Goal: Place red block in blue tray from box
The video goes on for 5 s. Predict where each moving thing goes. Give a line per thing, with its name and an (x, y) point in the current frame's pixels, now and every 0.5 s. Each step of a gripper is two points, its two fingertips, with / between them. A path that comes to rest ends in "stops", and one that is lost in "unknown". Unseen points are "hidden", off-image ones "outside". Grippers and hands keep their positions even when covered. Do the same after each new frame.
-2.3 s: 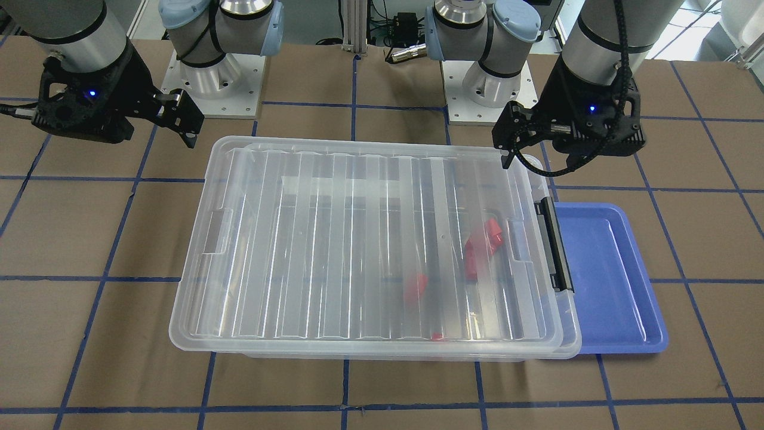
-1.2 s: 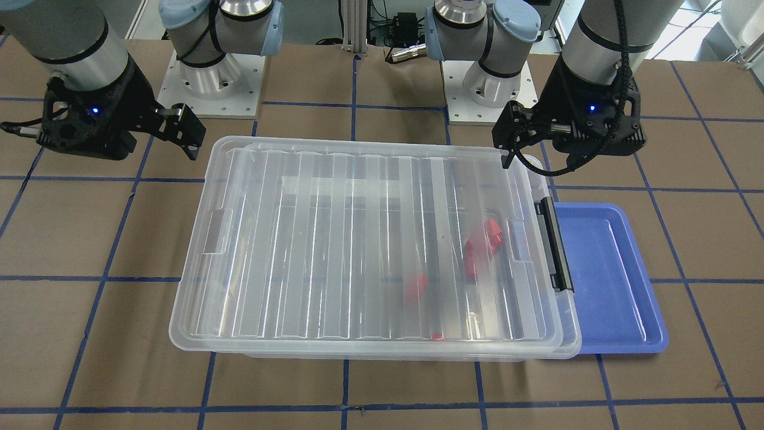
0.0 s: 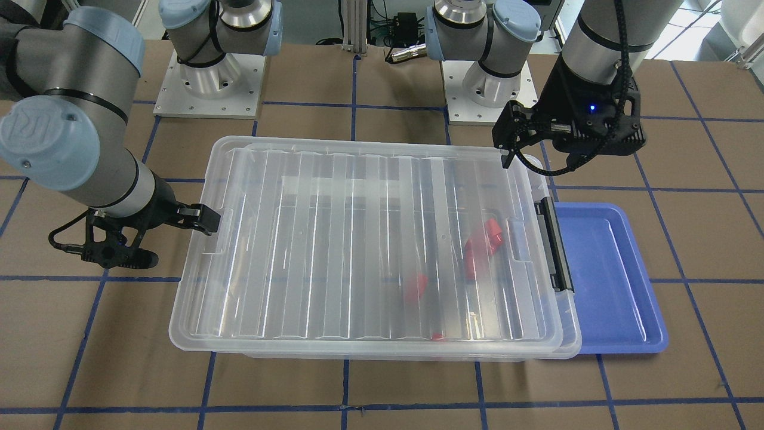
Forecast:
clear plastic box lid: (366, 241) (346, 242) (326, 242) (291, 242) (263, 241) (248, 241) (243, 241) stops
robot's left gripper: (568, 165)/(508, 162) (569, 167)/(508, 164) (565, 168)/(503, 164) (572, 175)/(511, 171) (550, 208)/(496, 205) (528, 240)/(479, 235) (509, 254)/(462, 250) (498, 263)/(453, 257) (501, 265)/(458, 261) (498, 270)/(456, 268) (490, 273)/(456, 273)
robot's right gripper: (209, 228)/(157, 221) (200, 233)/(148, 225) (169, 235)/(116, 227) (126, 234)/(70, 229) (94, 234)/(36, 230) (80, 233)/(22, 229) (75, 232)/(15, 228) (70, 229)/(9, 224) (58, 210)/outside (59, 196)/outside (53, 200)/outside

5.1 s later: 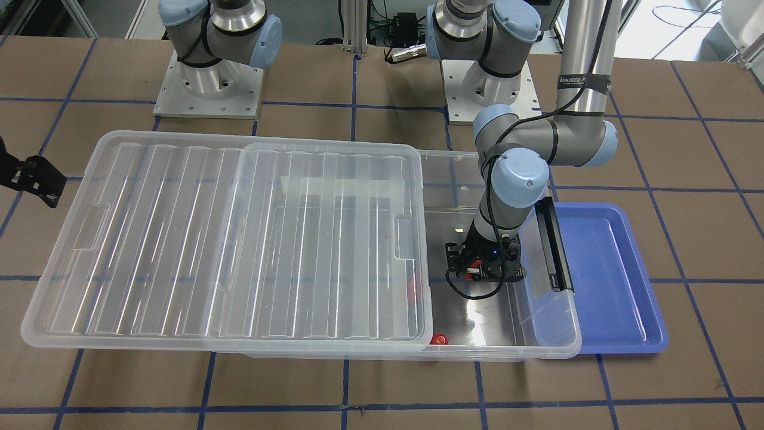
red block: (474, 268) (494, 260) (515, 253) (538, 249) (572, 256) (605, 263) (594, 272) (587, 277) stops
robot's left gripper: (487, 274)/(459, 274) (483, 273)/(467, 274) (496, 259)/(478, 260) (556, 252)/(538, 253) (623, 258)/(607, 257) (611, 272)/(597, 271) (628, 268)/(592, 265) (635, 228)/(587, 224) (590, 167)/(531, 163) (563, 148)/(502, 141) (570, 157)/(510, 150)
robot's right gripper: (52, 202)/outside (51, 202)/outside (49, 202)/outside (48, 200)/outside (50, 200)/outside (52, 205)/outside (44, 212)/outside (31, 230)/outside (33, 233)/outside (50, 228)/outside (65, 229)/(5, 225)

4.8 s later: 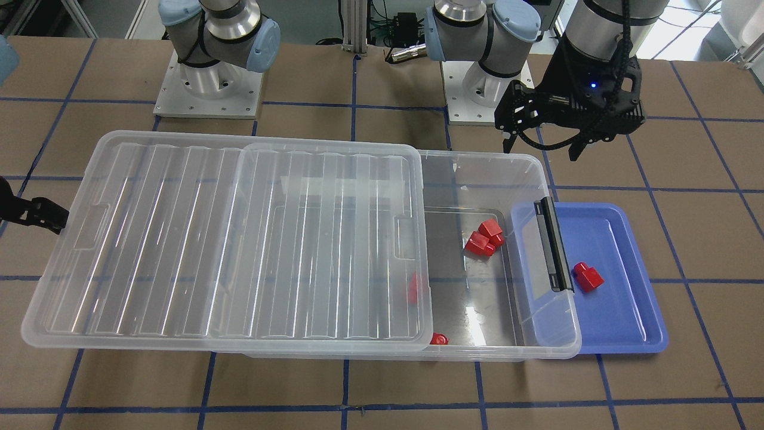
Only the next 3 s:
clear plastic box lid: (240, 241) (275, 242) (310, 242) (334, 242) (358, 241) stops
robot's left gripper: (570, 155)/(509, 148) (570, 161)/(510, 155) (573, 163)/(513, 156) (572, 164)/(512, 158) (572, 166)/(511, 159) stops
robot's right gripper: (59, 229)/(0, 224) (83, 231)/(23, 229) (131, 236)/(71, 235) (168, 236)/(109, 236) (181, 234)/(122, 236) (177, 236)/(118, 237) (155, 221)/(90, 221)

